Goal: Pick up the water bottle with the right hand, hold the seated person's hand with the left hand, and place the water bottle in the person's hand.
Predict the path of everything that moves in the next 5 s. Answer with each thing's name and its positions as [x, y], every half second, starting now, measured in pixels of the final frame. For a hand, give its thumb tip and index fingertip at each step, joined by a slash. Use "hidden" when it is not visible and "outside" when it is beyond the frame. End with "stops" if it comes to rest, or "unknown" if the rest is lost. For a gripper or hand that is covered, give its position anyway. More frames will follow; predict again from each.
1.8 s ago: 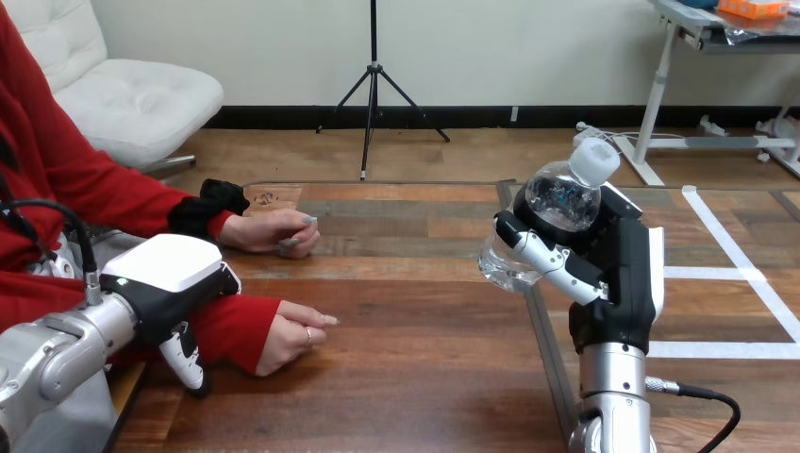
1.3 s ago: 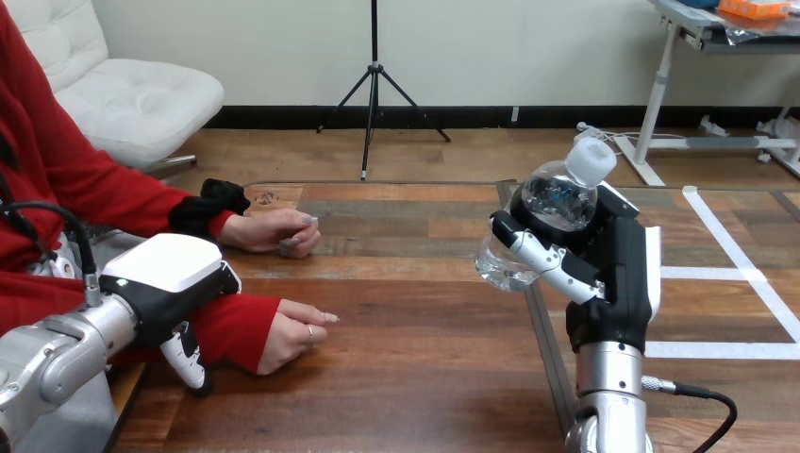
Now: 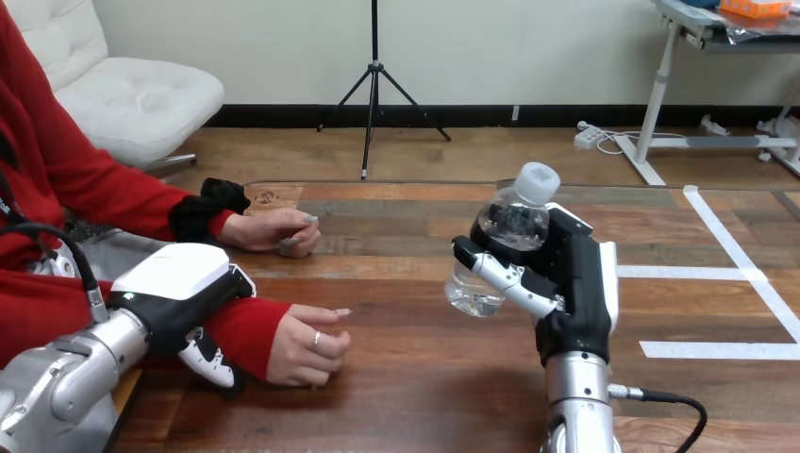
clear water bottle with black label: [501, 243] [486, 235] [480, 232] [470, 231] [443, 240] [417, 250] [398, 257] [390, 262] [381, 266] [377, 271] [378, 276]
left robot hand: [235, 388]/[250, 300] [244, 388]/[259, 302] [253, 380]/[264, 293] [260, 373]/[269, 286] [262, 371]/[271, 284] [264, 369]/[274, 282] [266, 370]/[276, 282] [268, 374]/[279, 287] [270, 379]/[282, 292] [271, 384]/[284, 298] [269, 390]/[285, 303]
right robot hand: [456, 241]/[484, 220] [442, 237]/[470, 213] [436, 234]/[463, 211] [425, 235]/[452, 211] [397, 249]/[425, 220] [370, 262]/[398, 229] [350, 273]/[378, 236] [342, 280]/[370, 240] [333, 287]/[361, 244] [328, 293]/[357, 248] [330, 298]/[358, 253]
human hand (with ring) on the right: [349, 312]/[346, 343] [355, 315]/[354, 342] [359, 298]/[369, 333] [362, 284]/[382, 326] [362, 284]/[388, 328] [362, 284]/[394, 330] [361, 286]/[398, 336] [358, 292]/[400, 349] [354, 297]/[401, 361] [353, 303]/[400, 367] [353, 309]/[394, 365]

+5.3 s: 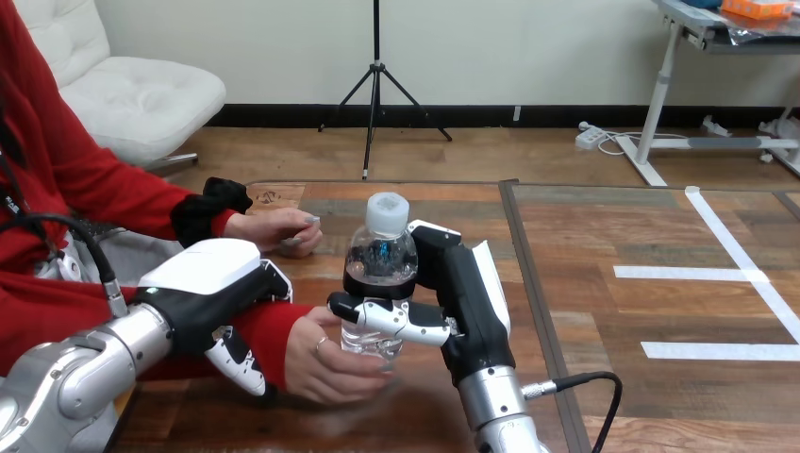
clear water bottle with black label: [379, 279] [382, 280] [384, 282] [386, 284] [389, 285] [394, 280] [398, 279] [400, 277] [403, 272] [404, 264] [404, 257]
left robot hand: [269, 394]/[286, 307] [269, 399]/[286, 309] [271, 402]/[289, 310] [273, 400]/[291, 308] [275, 398]/[294, 308] [278, 395]/[296, 305] [278, 394]/[298, 304] [279, 395]/[298, 302] [281, 395]/[300, 301] [300, 395]/[322, 286] [331, 395]/[356, 263]
right robot hand: [331, 300]/[359, 255] [335, 299]/[362, 255] [336, 299]/[364, 257] [337, 300]/[366, 259] [340, 302]/[369, 259] [345, 297]/[374, 257] [349, 295]/[378, 255] [352, 293]/[381, 254] [356, 289]/[386, 250] [366, 277]/[396, 236] [380, 261]/[409, 219]
human hand (with ring) on the right: [354, 313]/[390, 364] [356, 315]/[394, 365] [358, 317]/[396, 364] [360, 317]/[403, 359] [362, 317]/[410, 355] [368, 315]/[414, 353] [370, 314]/[416, 352] [374, 312]/[421, 353] [376, 312]/[421, 351] [375, 307]/[420, 341] [374, 298]/[421, 328]

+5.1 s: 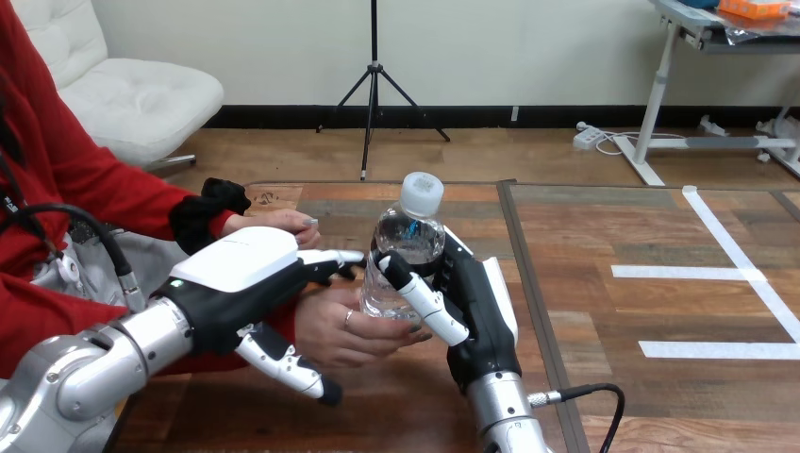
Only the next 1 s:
clear water bottle with black label: [404, 255] [400, 264] [392, 270]
left robot hand: [338, 395]/[362, 258] [346, 392]/[368, 235] [349, 389]/[368, 231]
right robot hand: [382, 258]/[411, 215] [389, 257]/[422, 199] [401, 249]/[424, 189]

